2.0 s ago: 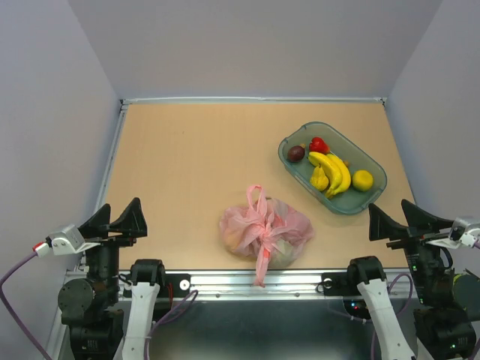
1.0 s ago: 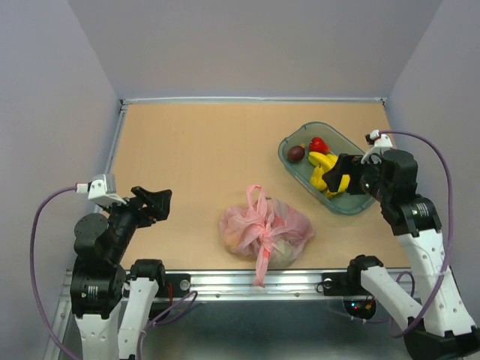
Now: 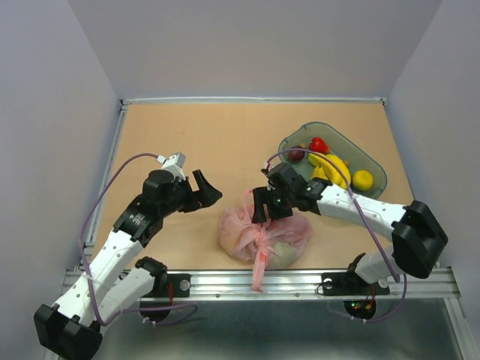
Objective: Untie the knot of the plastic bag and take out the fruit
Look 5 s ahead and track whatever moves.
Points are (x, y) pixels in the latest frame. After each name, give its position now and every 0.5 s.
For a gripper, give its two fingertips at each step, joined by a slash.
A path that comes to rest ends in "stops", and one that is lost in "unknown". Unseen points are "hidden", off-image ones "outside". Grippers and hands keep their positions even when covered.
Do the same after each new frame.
pink plastic bag: (265, 235) (235, 208) (230, 199) (226, 194) (224, 195) (223, 193) (223, 193) (223, 193) (221, 193) (217, 180) (217, 185)
robot's left gripper: (201, 198)/(220, 193) (187, 192)/(208, 187) (180, 190)/(203, 186) (196, 192)/(216, 187) (206, 193)/(212, 191) (209, 190)/(209, 190) (209, 191)/(209, 191) (208, 192)/(208, 192) (202, 191)/(202, 191) (162, 181)/(162, 181) (168, 169)/(168, 169)
robot's right gripper: (253, 223)/(267, 220) (233, 187)/(233, 187) (211, 176)/(230, 170) (232, 185)/(250, 175) (233, 195)/(248, 182) (223, 198)/(234, 184) (218, 193)/(229, 178) (213, 194)/(223, 180) (221, 191)/(221, 191) (262, 158)/(262, 158) (250, 174)/(264, 164)

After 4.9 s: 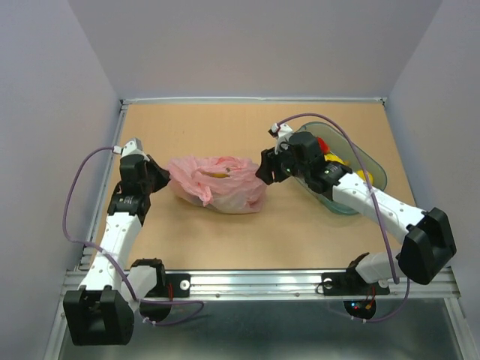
pink plastic bag: (217, 184) (214, 191) (217, 191) (222, 191) (222, 191) (221, 193) (227, 187) (226, 182) stops
robot's left gripper: (167, 172)/(167, 172) (151, 164)/(168, 158) (188, 182)/(206, 179) (195, 189)/(214, 187) (190, 191)/(209, 187) (186, 184)/(193, 182) (184, 161)/(184, 161) (182, 162)/(182, 162) (185, 170)/(185, 170) (203, 178)/(203, 178) (203, 176)/(203, 176)
robot's right gripper: (254, 175)/(264, 169) (232, 166)/(247, 151) (224, 183)/(242, 171) (245, 189)/(266, 179) (246, 191)/(267, 182) (258, 206)/(277, 198) (273, 205)/(273, 205) (278, 149)/(278, 149) (266, 134)/(267, 133) (255, 141)/(277, 134) (250, 171)/(268, 173)

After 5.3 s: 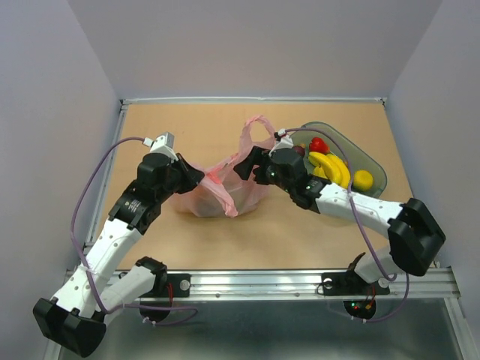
pink plastic bag: (224, 181) (220, 184) (217, 191) (215, 194) (217, 195) (222, 196) (224, 193) (228, 185) (234, 180) (231, 180) (233, 190)
red apple: hidden hidden (237, 186) (239, 186) (241, 185) (241, 184) (241, 186) (239, 191) hidden hidden (251, 186)
robot's left gripper: (203, 173)/(203, 173) (190, 165)/(190, 165) (180, 166)/(180, 166) (158, 151)/(179, 144) (201, 161)/(222, 165) (211, 176)/(229, 181) (222, 180)/(238, 184) (221, 213)/(232, 211) (213, 212)/(228, 209) (203, 192)/(223, 187) (199, 186)/(219, 180)
robot's right gripper: (234, 167)/(252, 170) (245, 178)/(245, 178) (270, 214)/(270, 214) (259, 181)/(278, 174) (229, 168)/(248, 154) (240, 168)/(240, 168) (244, 166)/(244, 166) (267, 136)/(267, 136) (244, 138)/(262, 134) (234, 170)/(254, 163) (268, 206)/(268, 206)

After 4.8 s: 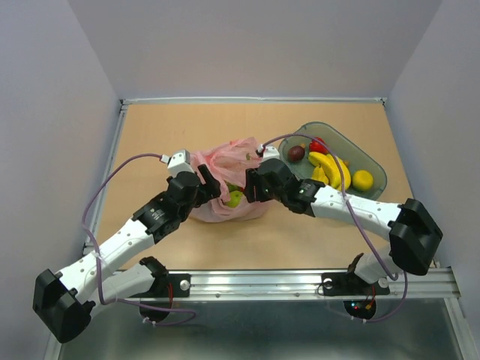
pink plastic bag: (229, 182) (236, 195) (238, 197) (238, 199) (238, 198) (238, 199) (237, 206) stops
green apple: (235, 199) (245, 201) (247, 202) (251, 200) (251, 200) (251, 200) hidden (243, 205) stops
red apple: (245, 189) (255, 185) (257, 186) (258, 186) (258, 185) (259, 189) (254, 191) (253, 191) (256, 191) (259, 193) hidden
robot's left gripper: (199, 188)/(218, 182) (205, 189)/(224, 183) (214, 192)/(214, 192) (205, 190)/(205, 190) (210, 194)/(210, 194) (211, 192)/(211, 192) (211, 189)/(216, 188) (213, 199)/(218, 198) stops
robot's right gripper: (245, 190)/(257, 187) (274, 216)/(274, 216) (271, 211)/(271, 211) (275, 206)/(291, 206) (243, 172)/(254, 166) (234, 182)/(240, 180) (223, 242)/(227, 238) (228, 229)/(237, 222) (248, 212)/(263, 205) (264, 217)/(281, 210) (238, 206)/(258, 196)

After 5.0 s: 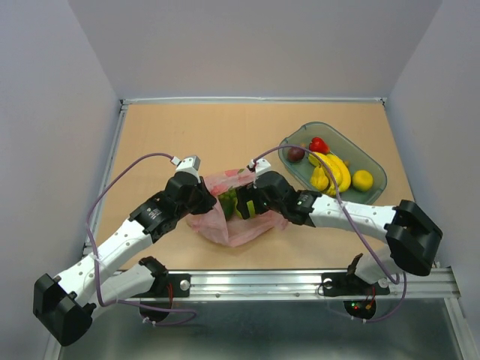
pink plastic bag: (235, 208) (235, 207) (236, 204) (237, 204) (237, 204) (237, 204) (237, 204) (237, 204) (236, 201) (234, 197) (235, 195)
green apple: (246, 207) (246, 208) (237, 193) (266, 155) (288, 159) (304, 168) hidden (305, 166) stops
red apple: hidden hidden hidden (257, 191) (257, 191) (257, 191) (257, 190) hidden hidden (249, 181) (247, 179)
robot's left gripper: (215, 199)/(215, 199) (214, 198)/(214, 198) (207, 193)/(207, 193) (205, 192)/(205, 192) (205, 194)/(205, 194) (204, 195)/(204, 195) (208, 193)/(208, 193) (209, 193)/(209, 193) (209, 193)/(209, 193) (210, 195)/(210, 195) (210, 198)/(210, 198)
robot's right gripper: (237, 206)/(258, 196) (236, 213)/(252, 203) (230, 207)/(243, 192) (266, 154)/(286, 146) (293, 155)/(313, 154) (291, 148)/(315, 147) (240, 176)/(261, 162) (220, 208)/(239, 190) (243, 188)/(265, 177) (240, 185)/(261, 176) (234, 171)/(253, 167)

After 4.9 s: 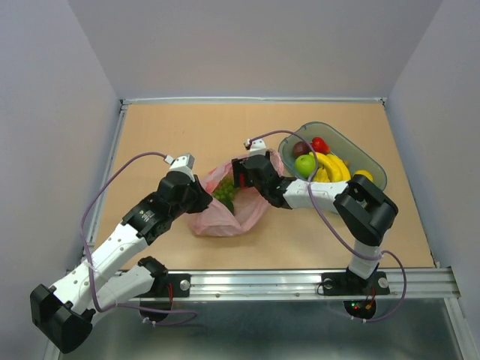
red apple: (247, 178) (246, 179) (243, 185) (260, 165) (309, 143) hidden (342, 199) hidden hidden (342, 199) hidden
small orange fruit: hidden hidden (211, 184) (211, 184) (209, 183) (209, 185) (211, 205) hidden hidden hidden hidden
robot's left gripper: (211, 197)/(211, 197) (209, 200)/(209, 200) (205, 190)/(205, 190) (202, 185)/(202, 185) (198, 183)/(198, 183) (198, 187)/(198, 187) (208, 211)/(208, 211) (208, 202)/(208, 202) stops
robot's right gripper: (235, 172)/(254, 167) (235, 173)/(252, 169) (235, 186)/(250, 176) (248, 180)/(261, 167) (300, 144)/(323, 141) (338, 175)/(359, 181) (334, 176)/(360, 185) (305, 153)/(329, 152) (237, 186)/(255, 175) (228, 199)/(242, 194) (222, 197)/(236, 195)

